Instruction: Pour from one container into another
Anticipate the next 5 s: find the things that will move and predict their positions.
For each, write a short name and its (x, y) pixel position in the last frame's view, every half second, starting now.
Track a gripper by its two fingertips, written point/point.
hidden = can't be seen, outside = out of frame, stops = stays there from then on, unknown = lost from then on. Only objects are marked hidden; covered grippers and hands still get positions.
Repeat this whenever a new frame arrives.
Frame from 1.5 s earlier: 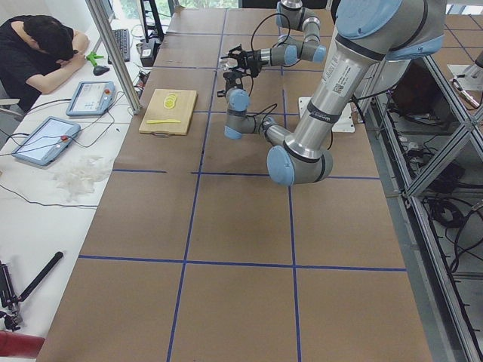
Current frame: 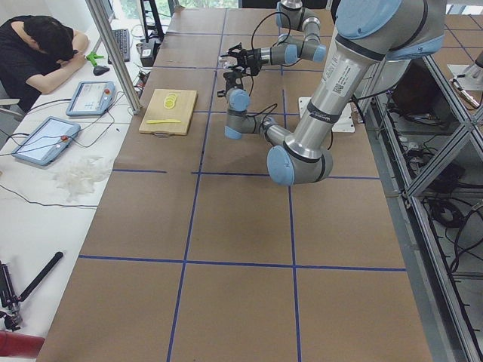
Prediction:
steel jigger: (232, 75) hidden hidden hidden hidden hidden (225, 112) (231, 122) (240, 135) (244, 149) (245, 162)
clear glass cup: (226, 62) (226, 56) (226, 52) stops
robot's left gripper: (227, 93)/(231, 92) (227, 93)/(231, 93) (228, 94)/(232, 93) (228, 94)/(232, 94) (229, 94)/(233, 94) (232, 99)/(236, 98) (225, 113)/(228, 112) (228, 129)/(231, 126) (238, 143)/(241, 140) (240, 155)/(242, 152) (239, 166)/(240, 163)
robot's right gripper: (221, 65)/(219, 55) (221, 61)/(219, 51) (224, 56)/(221, 45) stops

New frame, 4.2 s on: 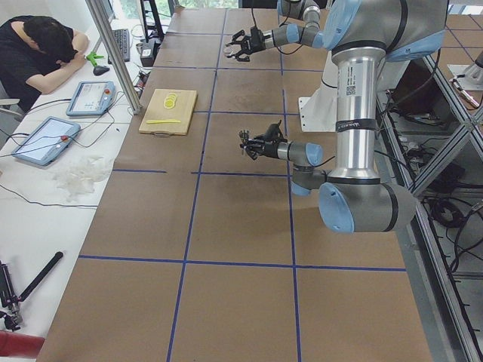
steel jigger: (244, 141) (245, 156) (246, 162) (247, 162) (247, 162) (249, 160) (250, 159) (250, 161) (250, 163) stops
robot's left gripper: (241, 148)/(243, 145) (239, 162)/(241, 159) (239, 167)/(241, 164) (241, 166)/(242, 162) (242, 164)/(244, 161) (244, 163)/(245, 160) (245, 163)/(247, 160) (247, 166)/(249, 163) (246, 168)/(248, 164) stops

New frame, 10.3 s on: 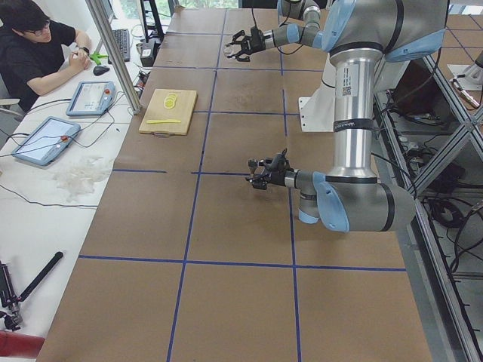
robot's left gripper: (246, 178)/(253, 164) (245, 176)/(253, 161) (245, 171)/(253, 155) (244, 167)/(254, 151) (240, 165)/(252, 151) (222, 171)/(239, 160) (194, 199)/(214, 190) (177, 232)/(197, 219) (165, 263)/(186, 247) (172, 284)/(188, 260) (194, 277)/(204, 250)

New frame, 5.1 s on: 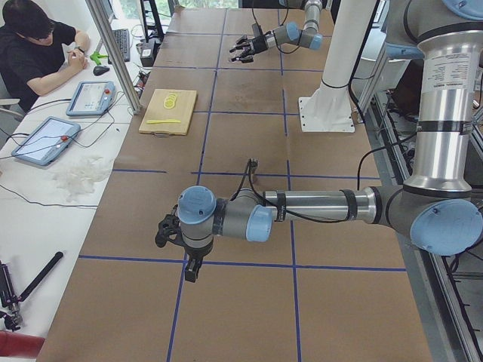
clear glass cup: (233, 56) (235, 57) (237, 59) (238, 60) (242, 61) stops
robot's right gripper: (230, 59)/(228, 52) (232, 59)/(231, 52) (233, 62)/(233, 57) (235, 63)/(235, 58) (238, 63)/(239, 59) (239, 65)/(240, 60) stops

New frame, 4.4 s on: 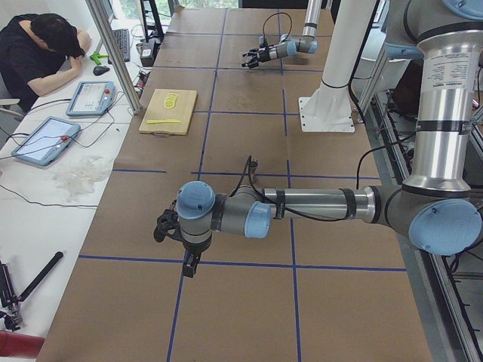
robot's right gripper: (241, 66)/(241, 57) (240, 67)/(241, 59) (239, 66)/(240, 61) (240, 66)/(241, 58) (239, 61)/(240, 52) (233, 56)/(233, 46) (219, 47)/(219, 37) (221, 28)/(218, 18) (235, 11)/(231, 4) (249, 9)/(247, 3) (253, 10)/(252, 4)

